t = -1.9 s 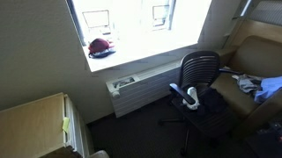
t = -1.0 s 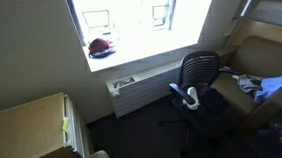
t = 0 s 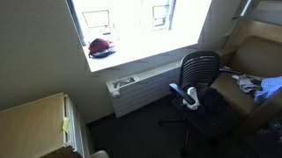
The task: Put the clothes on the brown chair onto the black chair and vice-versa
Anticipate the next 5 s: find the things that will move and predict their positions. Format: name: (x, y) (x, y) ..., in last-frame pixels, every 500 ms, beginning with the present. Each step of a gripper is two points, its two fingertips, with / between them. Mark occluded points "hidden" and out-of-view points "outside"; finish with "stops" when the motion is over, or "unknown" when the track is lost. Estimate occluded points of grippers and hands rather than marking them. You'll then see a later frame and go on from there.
gripper: outside outside outside outside/(275, 69) outside/(273, 69) outside/(271, 78) outside/(267, 79) (268, 86)/(256, 82) (259, 83)/(249, 78) (259, 88)/(248, 83) (258, 90)/(248, 85)

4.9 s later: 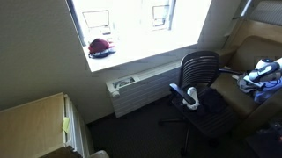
gripper: (258, 89)/(247, 84) (257, 90)/(249, 86) (254, 90)/(251, 89) (252, 80)/(251, 79) (255, 83)/(249, 81) (257, 82)/(249, 77) (258, 83)/(249, 77) (258, 85)/(249, 79) (254, 87)/(245, 82) (257, 87)/(248, 82) (257, 88)/(248, 83)

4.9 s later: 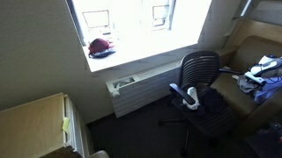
khaki grey shorts: (249, 83) (249, 83) (249, 83) (249, 83) (249, 83) (247, 81) (238, 71) (230, 52) (237, 35) (234, 33) (231, 40)
gripper: (257, 88)/(248, 82) (252, 90)/(244, 84) (257, 88)/(248, 83) (256, 88)/(248, 83) (253, 87)/(250, 85) (250, 77)/(250, 77) (243, 53)/(243, 53) (248, 23)/(248, 23) outside outside outside

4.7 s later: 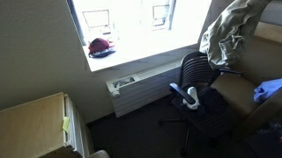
khaki grey shorts: (230, 34) (232, 44) (233, 54) (231, 60) (222, 61) (220, 71) (211, 68) (208, 77) (201, 81) (199, 78) (199, 59)
gripper: outside outside (260, 20)/(259, 20) (258, 14)/(258, 14) (251, 21)/(251, 21) (243, 24)/(243, 24) (241, 28)/(241, 27) (226, 41)/(226, 41) (225, 41)/(225, 41) (212, 36)/(212, 36) (217, 12)/(217, 12)

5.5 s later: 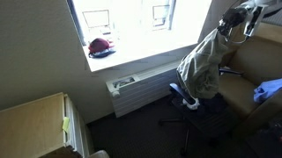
khaki grey shorts: (201, 68) (197, 74) (193, 79) (187, 72) (187, 73) (186, 74) (182, 82) (173, 102) (162, 127) (158, 137) (158, 137)
gripper: (218, 30)/(218, 30) (212, 38)/(212, 38) (203, 46)/(203, 46) (194, 36)/(194, 36) (196, 40)/(196, 40) (195, 42)/(195, 42) (195, 45)/(196, 44) (199, 52)/(202, 48) (199, 51)/(205, 44) (210, 56)/(212, 51) (217, 51)/(218, 46)

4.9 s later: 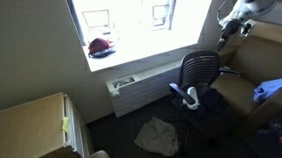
gripper: (217, 51)/(218, 47) (229, 61)/(227, 58) (241, 66)/(238, 64) (242, 74)/(240, 76) (234, 75)/(231, 79) (233, 80)/(230, 85) (234, 87)/(230, 93) (236, 92)/(231, 99) (234, 102)/(231, 109) (230, 103)/(227, 110) (228, 107)/(224, 112)

